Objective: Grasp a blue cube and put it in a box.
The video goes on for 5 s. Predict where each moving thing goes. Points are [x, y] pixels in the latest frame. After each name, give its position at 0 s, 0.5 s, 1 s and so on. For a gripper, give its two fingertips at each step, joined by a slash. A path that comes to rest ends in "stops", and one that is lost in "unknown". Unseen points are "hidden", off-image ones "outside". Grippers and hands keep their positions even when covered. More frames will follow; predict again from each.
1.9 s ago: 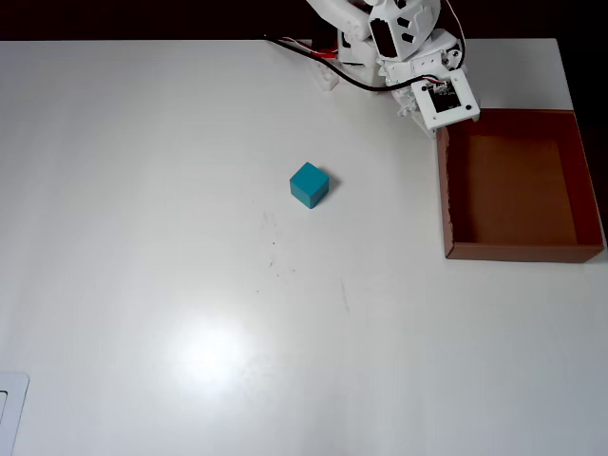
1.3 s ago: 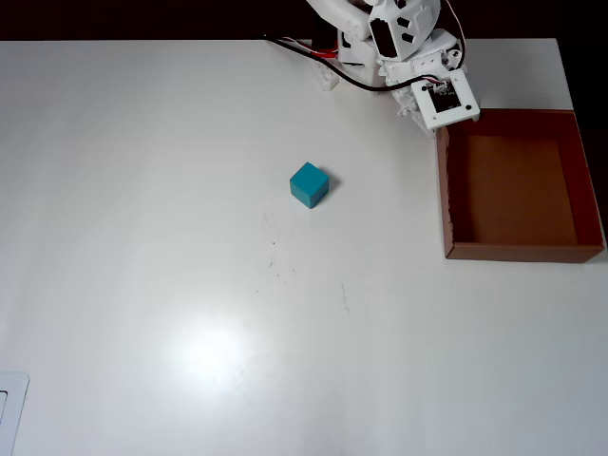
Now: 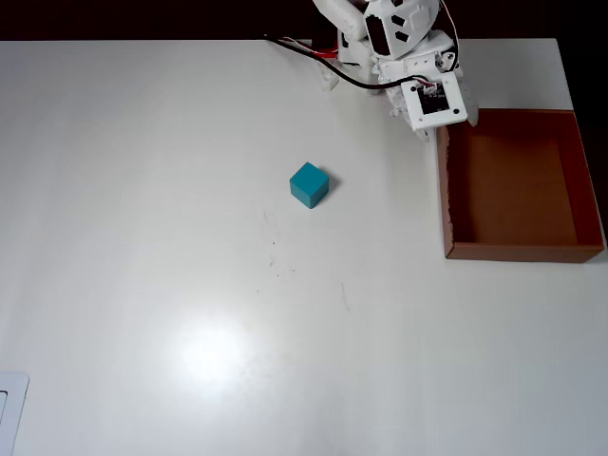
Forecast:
gripper: [430, 140]/[447, 140] [412, 136]/[434, 142] [360, 139]/[380, 158] [321, 143]/[336, 169] [311, 165]/[323, 191] [300, 161]/[310, 186] [301, 172]/[311, 194] [299, 177]/[304, 189] [298, 178]/[301, 185] [299, 177]/[300, 180] [304, 175]/[306, 178]

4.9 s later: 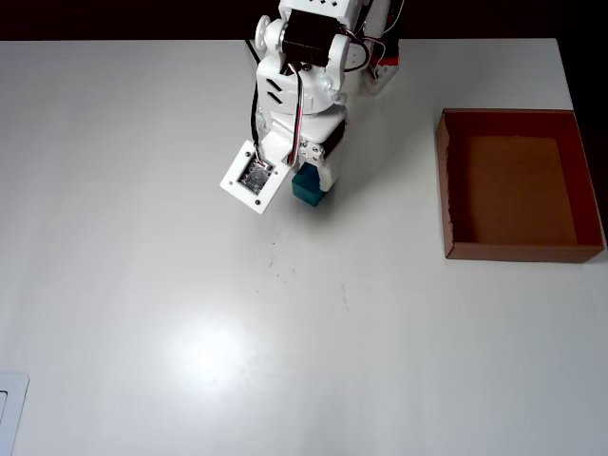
blue cube: [312, 183] [312, 183] [312, 183] [313, 184] [313, 184] [317, 178] [379, 164] hidden [516, 156] [511, 180] [511, 183]
gripper: [303, 174]/[305, 178] [302, 162]/[307, 173] [305, 176]/[311, 188] [307, 181]/[309, 185] [307, 180]/[308, 182] [308, 175]/[310, 177] [366, 164]/[368, 166] [452, 145]/[455, 146] [498, 154]/[501, 155] [497, 178]/[500, 180] [495, 182]/[497, 184]

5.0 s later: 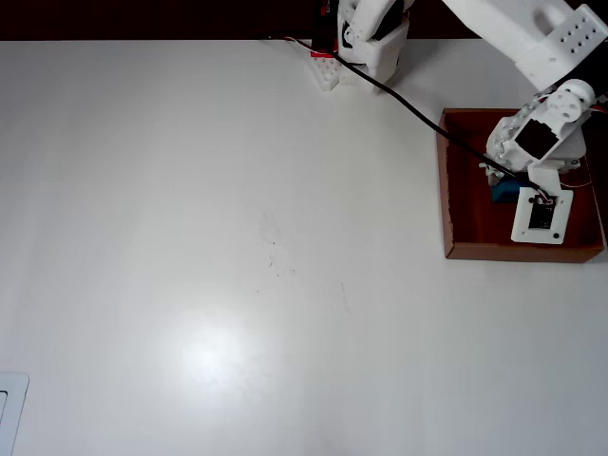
gripper: [495, 182]/[497, 184] [489, 180]/[494, 182] [490, 176]/[519, 191] [492, 170]/[531, 190] [502, 149]/[545, 166] [479, 132]/[512, 140] [463, 132]/[492, 132] [466, 154]/[489, 150] [462, 147]/[478, 144] [445, 139]/[456, 138] [444, 139]/[455, 137]

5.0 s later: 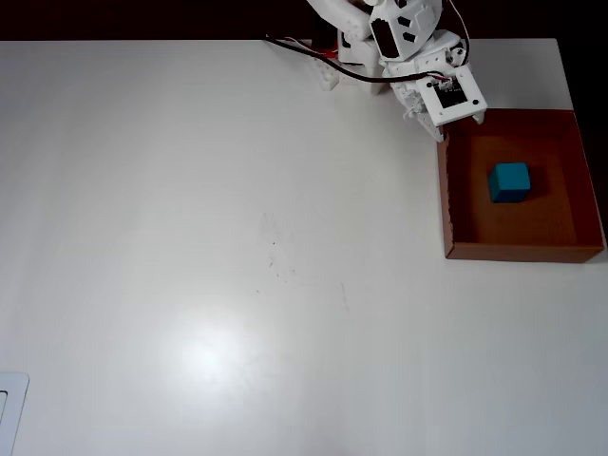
gripper: [444, 139]/[455, 137] [435, 140]/[448, 139] [430, 137]/[443, 136] stops

